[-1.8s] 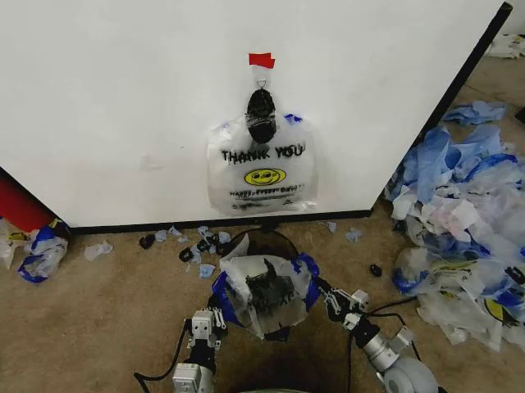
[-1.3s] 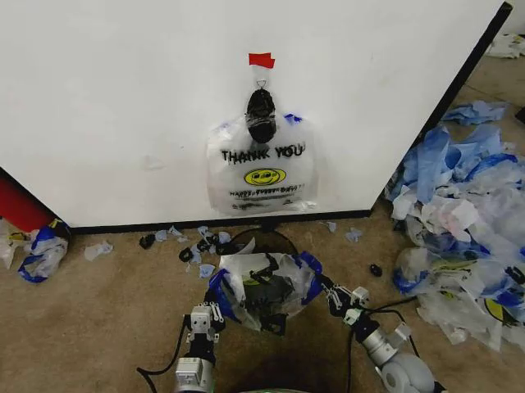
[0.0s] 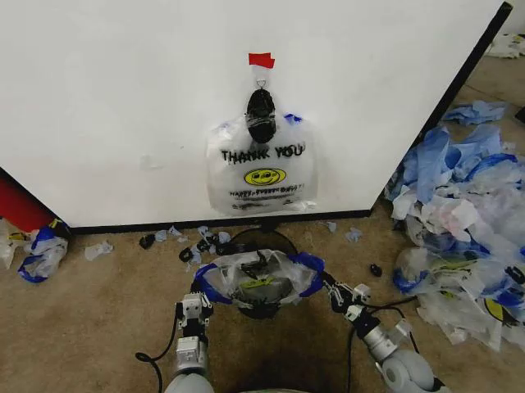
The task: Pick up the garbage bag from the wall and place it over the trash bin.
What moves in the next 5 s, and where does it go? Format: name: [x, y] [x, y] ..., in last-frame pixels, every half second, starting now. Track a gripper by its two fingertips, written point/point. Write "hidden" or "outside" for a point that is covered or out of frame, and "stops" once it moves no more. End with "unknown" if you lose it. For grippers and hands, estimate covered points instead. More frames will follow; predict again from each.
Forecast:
robot's left gripper: [198, 277]/[198, 277] [199, 278]/[199, 278] [200, 278]/[200, 278] [202, 277]/[202, 277] [201, 277]/[201, 277] [193, 281]/[208, 280] [176, 286]/[209, 284] [166, 289]/[203, 287] [157, 271]/[194, 268] [159, 271]/[196, 268] [157, 260]/[195, 257]
robot's right gripper: [320, 271]/[320, 271] [315, 268]/[315, 268] [312, 260]/[312, 261] [310, 262]/[310, 262] [312, 262]/[312, 262] [317, 263]/[310, 266] [339, 258]/[320, 267] [350, 251]/[330, 263] [361, 244]/[342, 259] [339, 252]/[324, 272] [351, 240]/[336, 260]

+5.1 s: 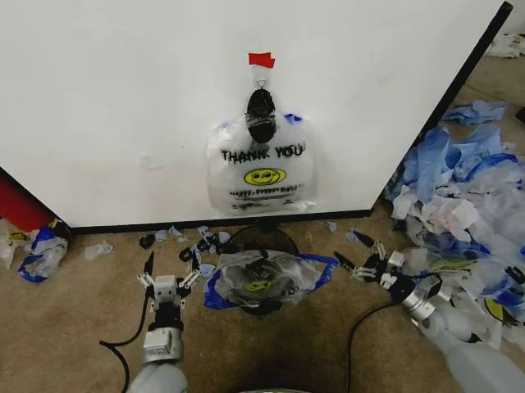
clear plastic bag with blue handles: [265, 278] [265, 278] [265, 278] [265, 278] [265, 278] [265, 278] [265, 278] [265, 277] [283, 275] [282, 267] [274, 261]
black mesh trash bin: [260, 269] [260, 269] [260, 269] [260, 269] [260, 269] [260, 269] [260, 269] [260, 267] [273, 259] [272, 253] [262, 253]
robot's left gripper: [155, 252]/[194, 250] [173, 214]/[210, 221] [198, 210]/[229, 223] [240, 210]/[266, 227] [263, 218]/[286, 238] [261, 213]/[282, 232] [249, 215]/[267, 233] [253, 226]/[261, 234] [259, 233]/[259, 234] [249, 226]/[249, 226] [229, 230]/[229, 230]
robot's right gripper: [355, 230]/[339, 250] [374, 184]/[355, 194] [410, 194]/[381, 201] [434, 215]/[402, 219] [438, 225]/[405, 228] [429, 235]/[396, 239] [424, 238]/[393, 243] [418, 243]/[387, 248] [415, 246]/[385, 251] [416, 241]/[387, 245] [417, 237]/[389, 241]

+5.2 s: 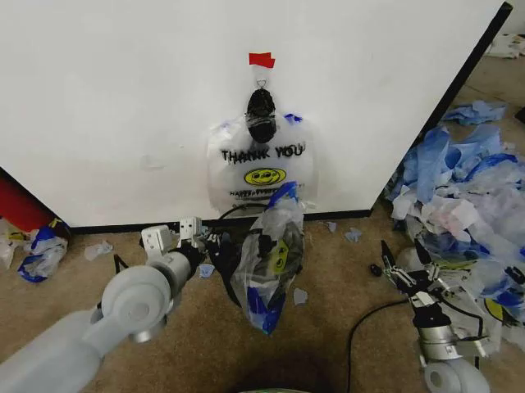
clear plastic bag with blue handles: [270, 259] [260, 262] [259, 265] [260, 269] stops
black mesh trash bin: [257, 254] [244, 269] [243, 272] stops
robot's left gripper: [222, 230]/[222, 230] [208, 250]/[209, 249] [210, 262]/[210, 262] [211, 259]/[215, 257] [198, 263]/[218, 254] [169, 213]/[203, 209] [161, 214]/[195, 213] [154, 226]/[188, 225] [157, 233]/[191, 231] [159, 240]/[193, 238] [161, 243]/[194, 241]
robot's right gripper: [415, 240]/[387, 243] [413, 242]/[385, 246] [413, 240]/[385, 244] [410, 241]/[383, 244] [404, 236]/[379, 238] [348, 220]/[329, 210] [330, 248]/[303, 240] [302, 258]/[274, 253] [296, 262]/[267, 258] [297, 268]/[268, 263] [296, 269]/[267, 264]

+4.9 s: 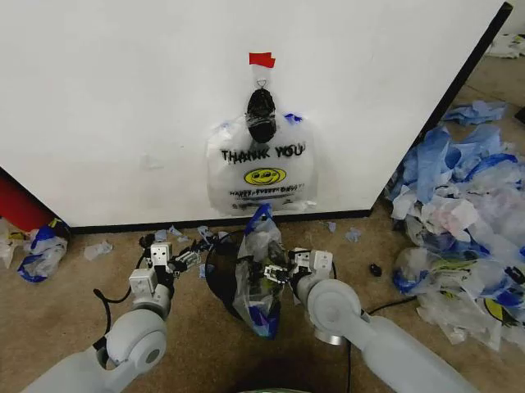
clear plastic bag with blue handles: [261, 272] [261, 272] [266, 273] [271, 268] [278, 237] [266, 241] [255, 248] [253, 248] [253, 248] [258, 247] [258, 245]
black mesh trash bin: [244, 274] [244, 274] [246, 276] [248, 274] [256, 249] [242, 258] [232, 266] [231, 265] [231, 264] [237, 263] [244, 260]
robot's left gripper: [161, 243]/[194, 240] [161, 240]/[194, 239] [163, 241]/[196, 239] [162, 240]/[195, 238] [183, 199]/[221, 199] [209, 199]/[247, 201] [221, 210]/[256, 212] [214, 207]/[244, 209] [225, 210]/[236, 211] [230, 216]/[230, 216] [218, 207]/[218, 207]
robot's right gripper: [296, 269]/[268, 265] [290, 269]/[272, 267] [285, 270]/[282, 269] [285, 261]/[285, 261] [302, 216]/[302, 216] [278, 230]/[278, 230] [266, 236]/[266, 236] [265, 236]/[265, 237] [266, 236]/[266, 236] [272, 234]/[272, 234] [276, 234]/[276, 234]

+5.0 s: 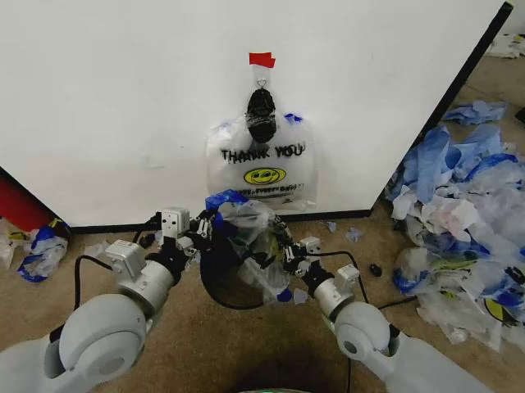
clear plastic bag with blue handles: [258, 245] [260, 242] [262, 241] [263, 240] [264, 240] [265, 241] [267, 241] [269, 239] [273, 234] [276, 228] [273, 205]
black mesh trash bin: [244, 260] [251, 256] [256, 252] [261, 249] [265, 246] [268, 247] [271, 247] [274, 245] [278, 239] [282, 232] [277, 212]
robot's left gripper: [218, 207]/[218, 207] [206, 204]/[206, 204] [202, 212]/[202, 212] [199, 216]/[199, 216] [201, 226]/[201, 226] [199, 227]/[202, 227] [178, 219]/[200, 220] [174, 221]/[208, 220] [187, 226]/[219, 224] [188, 216]/[222, 210] [191, 259]/[221, 247]
robot's right gripper: [276, 234]/[276, 234] [290, 230]/[290, 230] [296, 226]/[296, 226] [301, 218]/[300, 218] [299, 217]/[299, 217] [302, 220]/[301, 220] [304, 222]/[304, 222] [309, 223]/[309, 223] [309, 227]/[309, 227] [314, 218]/[314, 218] [318, 198]/[318, 198]

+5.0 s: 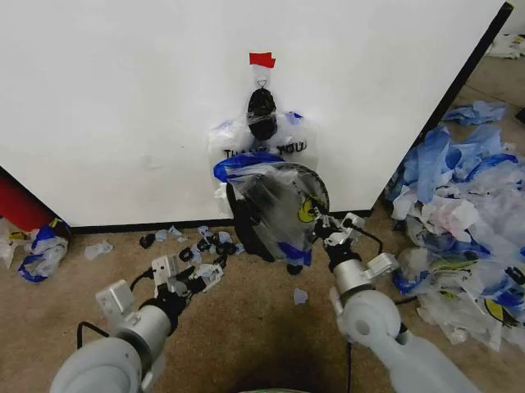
clear plastic bag with blue handles: [273, 205] [249, 210] [225, 210] [223, 215] [224, 222] [224, 220] [227, 218] [233, 222] [240, 223] [231, 229] [230, 227]
black mesh trash bin: [277, 212] [250, 215] [226, 219] [226, 224] [228, 230] [228, 229] [231, 227] [237, 229] [242, 228] [234, 235] [232, 234]
robot's left gripper: [191, 259]/[221, 247] [208, 274]/[236, 262] [212, 280]/[241, 268] [199, 266]/[228, 254] [192, 261]/[224, 251] [198, 257]/[228, 247] [207, 257]/[227, 251] [201, 257]/[232, 249] [208, 258]/[236, 247] [217, 251]/[242, 237] [219, 249]/[246, 238]
robot's right gripper: [318, 198]/[318, 198] [287, 209]/[287, 209] [264, 209]/[264, 209] [264, 214]/[263, 214] [266, 216]/[266, 216] [264, 216]/[264, 216] [265, 218]/[264, 218] [270, 218]/[270, 218] [277, 215]/[277, 215] [270, 221]/[270, 221] [269, 219]/[269, 219]

